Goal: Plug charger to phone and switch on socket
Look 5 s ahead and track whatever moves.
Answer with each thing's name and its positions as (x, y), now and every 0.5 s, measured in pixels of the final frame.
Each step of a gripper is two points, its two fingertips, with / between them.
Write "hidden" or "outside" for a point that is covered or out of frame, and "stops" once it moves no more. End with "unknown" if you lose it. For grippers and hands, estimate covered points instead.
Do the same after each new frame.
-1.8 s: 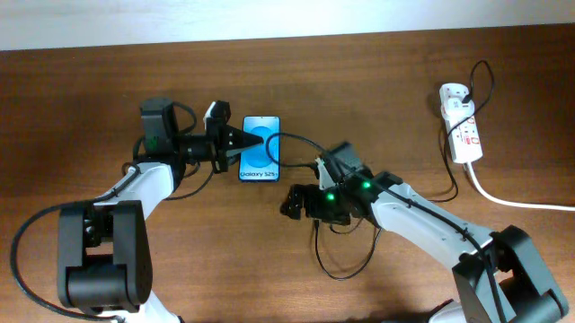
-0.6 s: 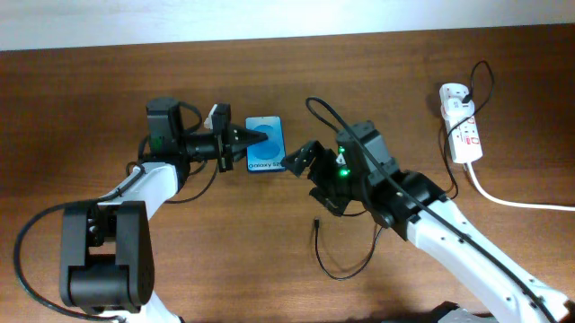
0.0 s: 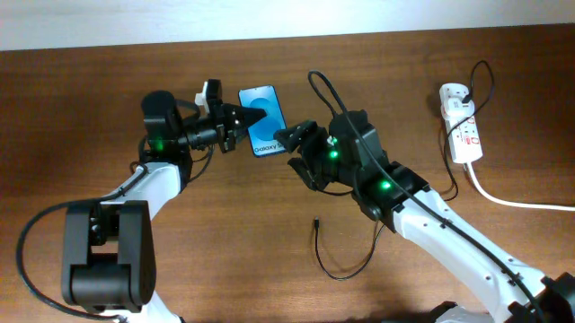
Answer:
blue-screen Galaxy phone: (263, 121) (271, 123) (276, 123) (274, 131) (279, 137) (296, 122) (281, 134) (272, 131) (263, 127) (255, 126) (251, 127)
robot's left gripper: (265, 115)/(265, 115) (277, 119)/(277, 119) (280, 128)/(280, 114) (242, 126)/(237, 111) (241, 128)/(237, 117) (275, 141)/(274, 121) (278, 138)/(277, 125) (286, 130)/(286, 124) (290, 133)/(290, 132) (253, 126)/(253, 126) (255, 128)/(255, 128)
robot's right gripper: (276, 134)/(289, 159) (280, 138)/(282, 144) (282, 137)/(283, 138) (292, 135)/(292, 135) (297, 161)/(297, 161) (301, 136)/(301, 136) (283, 145)/(283, 145) (281, 137)/(282, 139) (284, 145)/(294, 158) (323, 204)/(360, 228) (326, 209)/(365, 232)

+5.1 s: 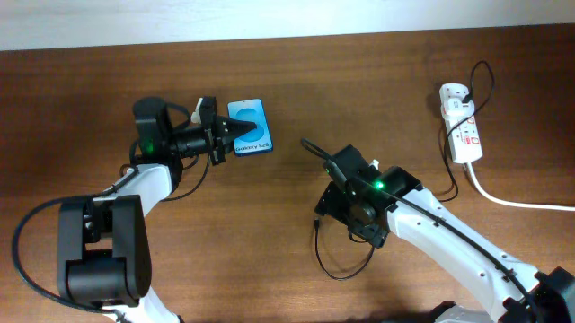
blue-screen Galaxy phone: (251, 127) (251, 127) (251, 128) (251, 131) (251, 131) (251, 131) (251, 131) (251, 132) (253, 134) (267, 137) (281, 141)
robot's left gripper: (255, 128)/(255, 128) (255, 129)/(255, 128) (255, 130)/(255, 129) (255, 132)/(255, 132) (255, 132)/(255, 132) (255, 132)/(255, 132) (255, 132)/(255, 132) (255, 133)/(255, 133) (255, 134)/(255, 134) (267, 136)/(267, 135) (287, 143)/(287, 143)
robot's right gripper: (326, 209)/(365, 232) (326, 209)/(365, 232) (326, 209)/(365, 232) (326, 209)/(365, 232) (326, 209)/(365, 232) (326, 209)/(365, 232) (326, 209)/(365, 232) (326, 209)/(365, 232) (326, 209)/(365, 232) (326, 209)/(365, 232) (316, 197)/(353, 220)

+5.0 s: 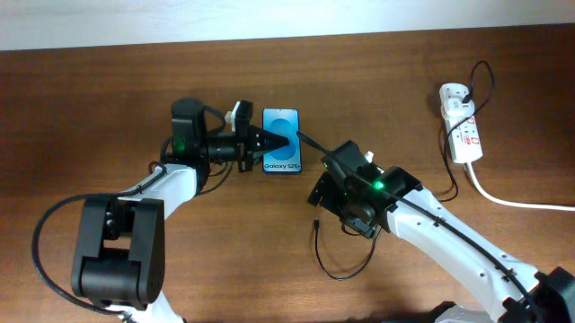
blue-screen Galaxy phone: (281, 141) (265, 133) (255, 129) (256, 130) (265, 129) (277, 126) (278, 128) (283, 128) (284, 127) (283, 128) (275, 126)
black charger cable: (411, 190) (411, 190) (411, 190) (411, 191) (403, 185) (392, 177) stops
robot's left gripper: (287, 143)/(287, 143) (268, 131)/(268, 131) (260, 131)/(260, 131) (261, 133)/(261, 133) (261, 131)/(261, 130) (282, 129)/(282, 128) (283, 132)/(283, 131) (287, 130)/(287, 130) (289, 131)/(289, 131) (289, 133)/(289, 133) (280, 130)/(280, 130)
robot's right gripper: (316, 197)/(353, 220) (307, 240)/(338, 243) (314, 240)/(321, 242) (310, 246)/(320, 250) (298, 228)/(298, 228) (276, 218)/(277, 218) (277, 207)/(277, 207) (272, 204)/(272, 204) stops

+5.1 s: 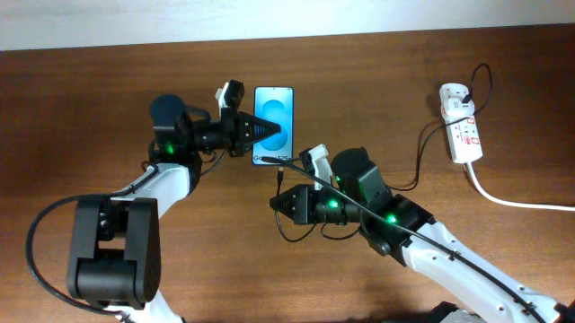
blue-screen Galaxy phone: (273, 126) (279, 127) (280, 128) (282, 129) (284, 131) (285, 131) (285, 131) (285, 130) (284, 128) (296, 135) (325, 127)
black charger cable: (391, 172) (391, 173) (391, 173) (391, 173) (391, 173) (391, 173) (391, 172) (391, 172) (392, 171) (394, 173) (410, 169)
robot's left gripper: (279, 130)/(279, 130) (285, 132)/(285, 132) (285, 132)/(285, 132) (291, 134)/(291, 134) (290, 132)/(290, 132) (291, 136)/(291, 136) (291, 135)/(291, 135) (291, 135)/(291, 135) (291, 133)/(291, 133) (302, 140)/(302, 140) (329, 130)/(329, 130)
robot's right gripper: (273, 203)/(273, 203) (272, 204)/(272, 204) (272, 204)/(272, 204) (272, 205)/(272, 205) (272, 199)/(272, 199) (283, 207)/(301, 207) (269, 192)/(295, 189) (272, 190)/(280, 189) (274, 185)/(274, 185) (273, 186)/(285, 185) (331, 229)/(368, 220)

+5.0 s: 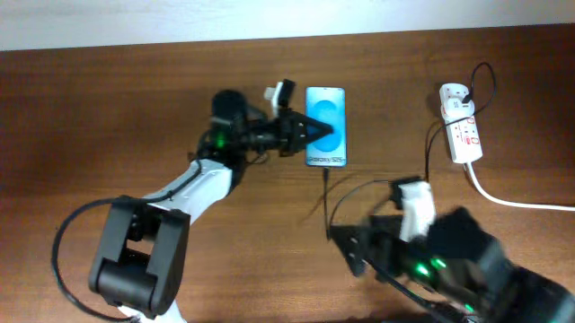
blue-screen Galaxy phone: (325, 127) (370, 89) (332, 124) (305, 135) (293, 147) (290, 153) stops
black charger cable: (410, 169) (419, 156) (412, 160) (402, 165) (400, 169) stops
robot's left gripper: (329, 130)/(329, 130) (374, 90)/(375, 90) (334, 126)/(335, 126) (308, 138)/(308, 138) (291, 154)/(301, 149) (273, 162)/(302, 149) (235, 148)/(269, 133) (151, 43)/(202, 28) (135, 51)/(190, 37) (137, 55)/(191, 41) (137, 57)/(191, 43)
robot's right gripper: (331, 229)/(368, 220) (372, 237)/(416, 230) (389, 232)/(436, 228) (364, 218)/(415, 217) (351, 201)/(403, 205) (353, 199)/(405, 204) (368, 190)/(413, 203) (455, 181)/(455, 182) (497, 136)/(497, 136) (477, 118)/(477, 118) (470, 118)/(471, 118)

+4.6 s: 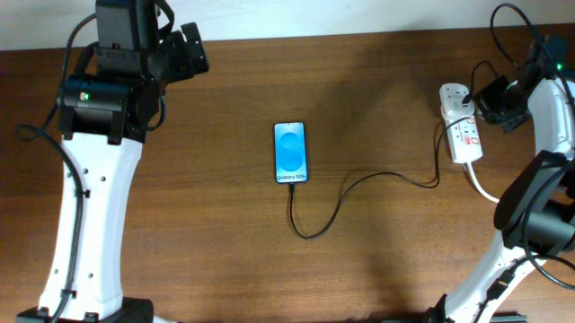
robot's left gripper: (137, 55)/(191, 41) (137, 57)/(191, 43) (134, 57)/(189, 43) (131, 58)/(186, 44) (132, 59)/(186, 44) (132, 65)/(187, 51) (132, 65)/(187, 51) (132, 65)/(187, 51) (133, 71)/(187, 57) (87, 82)/(152, 62) (61, 117)/(134, 99)
robot's right gripper: (478, 112)/(478, 112) (469, 118)/(469, 119) (472, 115)/(473, 115) (471, 120)/(471, 120) (479, 119)/(479, 119) (474, 122)/(474, 122) (472, 115)/(472, 116) (466, 119)/(467, 119) (465, 121)/(465, 121) (525, 107)/(525, 107) (514, 150)/(522, 156)

